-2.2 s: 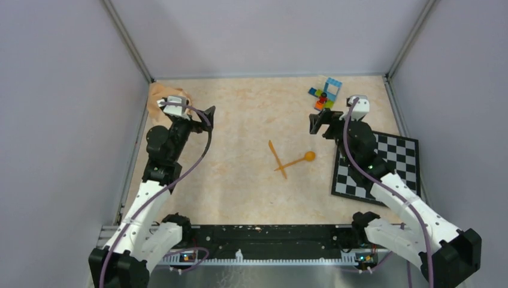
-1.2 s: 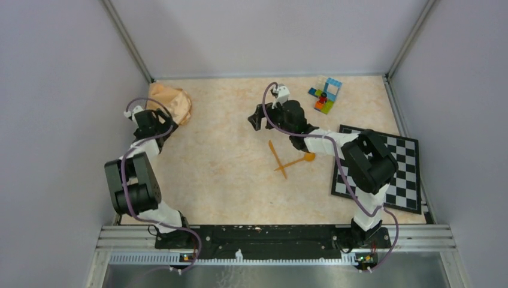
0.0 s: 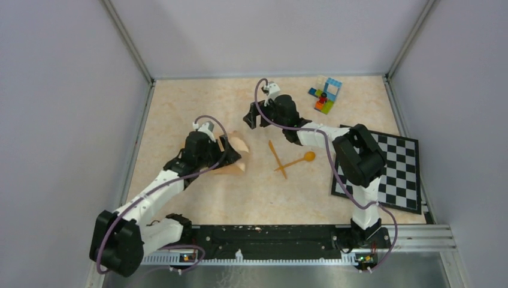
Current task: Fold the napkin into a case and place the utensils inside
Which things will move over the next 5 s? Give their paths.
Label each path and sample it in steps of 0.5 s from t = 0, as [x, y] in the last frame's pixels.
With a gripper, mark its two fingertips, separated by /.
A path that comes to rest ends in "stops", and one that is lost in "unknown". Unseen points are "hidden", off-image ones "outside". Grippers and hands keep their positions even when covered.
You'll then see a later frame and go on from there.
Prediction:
peach cloth napkin: [224, 154] [244, 175] [244, 175] [243, 177] [240, 177] [226, 150] [213, 126] [217, 141] [227, 166] [228, 171] [228, 171]
robot's left gripper: [225, 160]/[239, 155] [218, 163]/[236, 156] [210, 164]/[227, 154] [215, 178]/[224, 172] [216, 178]/[218, 177] [208, 174]/[208, 174] [191, 109]/[192, 108] [179, 161]/[198, 149] [217, 142]/[235, 140] [256, 134]/[271, 138] [255, 136]/[258, 137]
robot's right gripper: [244, 118]/[258, 113] [243, 129]/[254, 123] [241, 166]/[254, 161] [237, 179]/[246, 176] [242, 181]/[243, 181] [238, 111]/[238, 111] [224, 43]/[224, 43] [245, 194]/[245, 194] [260, 199]/[261, 198] [277, 192]/[287, 192] [265, 205]/[279, 201]

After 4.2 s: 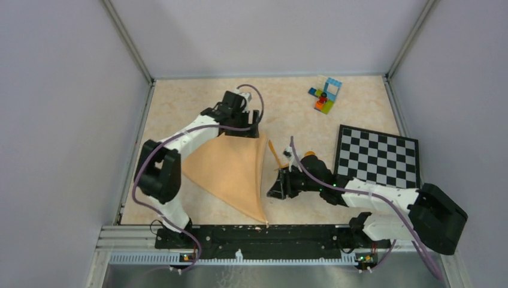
peach cloth napkin: [229, 171] [228, 171] [228, 170] [222, 157] [215, 133] [207, 119] [215, 137] [224, 154] [229, 165] [220, 160] [207, 155]
robot's left gripper: [240, 134]/[258, 136] [257, 137]/[268, 141] [253, 133]/[253, 134] [212, 101]/[212, 101] [167, 15]/[167, 15] [144, 115]/[144, 115] [137, 158]/[153, 139] [199, 144]/[214, 134] [198, 147]/[211, 135] [179, 170]/[186, 151] [171, 175]/[178, 156]
robot's right gripper: [268, 193]/[274, 190] [276, 194]/[286, 193] [254, 212]/[268, 205] [263, 158]/[263, 158] [259, 50]/[259, 50] [233, 165]/[233, 165] [243, 176]/[252, 173] [293, 139]/[306, 143] [290, 143]/[299, 148] [264, 108]/[265, 108] [254, 91]/[258, 93]

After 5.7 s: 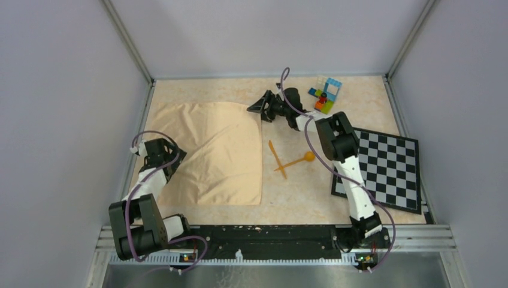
orange plastic knife: [278, 159] [278, 159] [278, 159] [278, 159] [278, 159] [278, 159] [278, 159] [278, 159] [282, 160] [287, 163] [294, 168]
robot's left gripper: [171, 172]/[182, 155] [171, 168]/[183, 152] [175, 166]/[187, 150] [179, 136]/[189, 123] [178, 115]/[186, 102] [173, 111]/[181, 97] [171, 101]/[181, 88] [198, 99]/[210, 88] [224, 156]/[239, 150] [242, 184]/[258, 180] [256, 189]/[272, 185]
robot's right gripper: [248, 110]/[253, 116] [246, 89]/[246, 89] [252, 80]/[259, 83] [260, 121]/[271, 122] [239, 161]/[247, 158] [244, 169]/[251, 168] [246, 172]/[254, 171] [260, 157]/[271, 156] [271, 150]/[283, 151] [270, 158]/[280, 158] [281, 163]/[291, 164]

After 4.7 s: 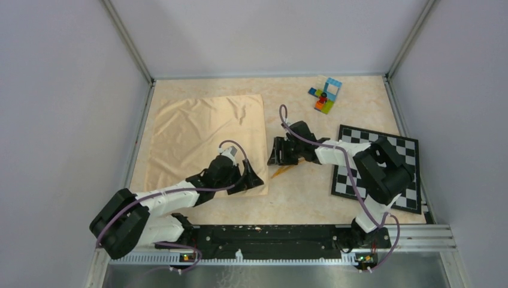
orange plastic knife: [288, 165] [294, 168] hidden hidden hidden [298, 170] stops
robot's left gripper: [247, 188]/[262, 183] [255, 188]/[272, 183] [226, 172]/[245, 165] [214, 170]/[233, 162] [212, 172]/[231, 163] [207, 174]/[226, 165] [208, 177]/[227, 167] [173, 188]/[186, 168] [157, 210]/[158, 188] [155, 211]/[154, 194] [157, 211]/[156, 193]
robot's right gripper: [270, 163]/[279, 163] [284, 165]/[295, 165] [272, 180]/[287, 182] [276, 187]/[288, 192] [271, 188]/[281, 192] [271, 192]/[275, 194] [271, 192]/[272, 192] [261, 190]/[261, 190] [263, 188]/[264, 189] stops

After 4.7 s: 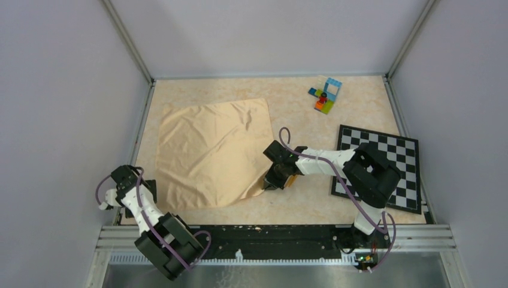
peach cloth napkin: [214, 154] [213, 152] [214, 148] [218, 143] [222, 139] [224, 138] [225, 138] [225, 138] [224, 137] [200, 142] [185, 161]
robot's left gripper: [155, 210]/[154, 192] [156, 210]/[156, 197] [154, 196]/[154, 196] [162, 188]/[162, 187] [178, 197]/[182, 181] [190, 191]/[196, 180] [187, 204]/[193, 193] [185, 201]/[191, 190] [188, 196]/[188, 196] [144, 144]/[144, 144] [46, 158]/[46, 158]
robot's right gripper: [265, 188]/[265, 188] [265, 188]/[265, 188] [265, 187]/[265, 187] [275, 175]/[275, 175] [275, 164]/[276, 164] [288, 151]/[289, 151] [287, 151]/[287, 151] [287, 151]/[287, 151] [287, 151]/[287, 151] [272, 145]/[272, 145] [269, 136]/[269, 136]

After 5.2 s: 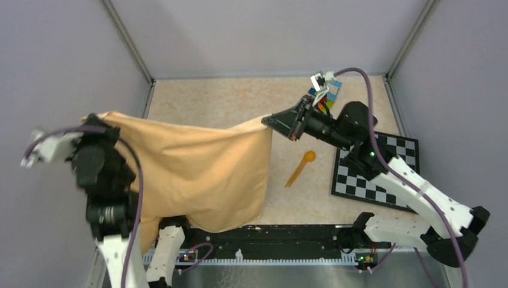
peach cloth napkin: [190, 173] [210, 160] [215, 151] [216, 150] [212, 159] [209, 164] [209, 164] [214, 156] [218, 151] stops
robot's left gripper: [91, 114]/[91, 114] [162, 100]/[162, 100] [176, 97]/[176, 97] [167, 110]/[167, 110] [161, 145]/[161, 145] [153, 160]/[153, 160] [155, 166]/[155, 166] [169, 162]/[169, 162] [160, 157]/[160, 157] [159, 166]/[159, 166] [159, 171]/[159, 171]
robot's right gripper: [263, 117]/[264, 117] [262, 109]/[262, 109] [262, 103]/[262, 103] [267, 110]/[268, 110] [256, 154]/[256, 154] [260, 168]/[260, 168] [261, 172]/[261, 172] [267, 150]/[267, 150] [269, 151]/[269, 151] [269, 161]/[269, 161] [269, 166]/[269, 166]

